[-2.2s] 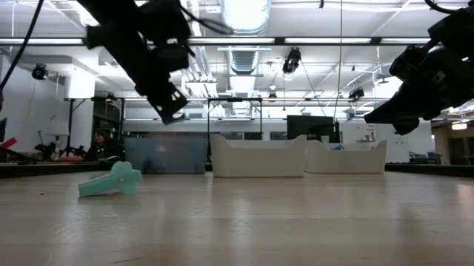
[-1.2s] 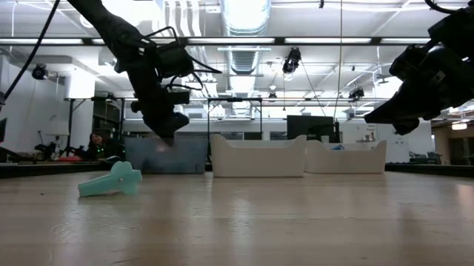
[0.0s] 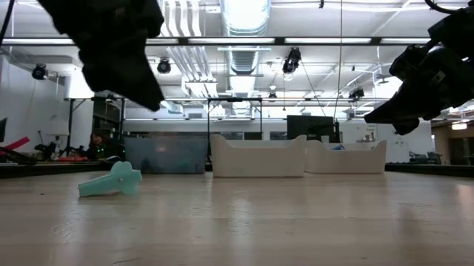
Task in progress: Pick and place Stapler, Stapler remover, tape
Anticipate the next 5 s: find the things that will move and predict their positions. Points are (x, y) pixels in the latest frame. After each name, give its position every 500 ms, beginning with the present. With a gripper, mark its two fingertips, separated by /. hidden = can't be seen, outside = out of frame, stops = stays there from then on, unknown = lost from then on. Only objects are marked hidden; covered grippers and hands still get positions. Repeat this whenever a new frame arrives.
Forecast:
mint green staple remover: (111, 181) (111, 181) (110, 181) (109, 181) (128, 172) (163, 141) hidden hidden hidden hidden hidden
robot's left gripper: (157, 103)/(162, 95) (128, 151)/(135, 148) (118, 162)/(125, 159) (119, 166)/(122, 165) (134, 154)/(134, 154) (168, 127)/(168, 127) (173, 87)/(173, 87) (163, 127)/(165, 127) (190, 104)/(192, 103) (154, 53)/(154, 53) (131, 39)/(131, 39)

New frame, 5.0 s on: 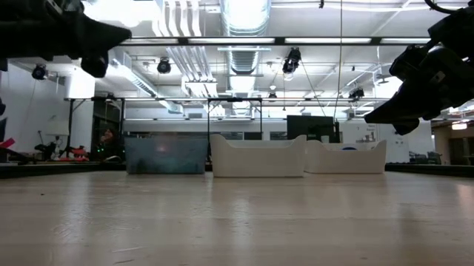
robot's left gripper: (131, 39)/(131, 39) (131, 52)/(130, 50) stops

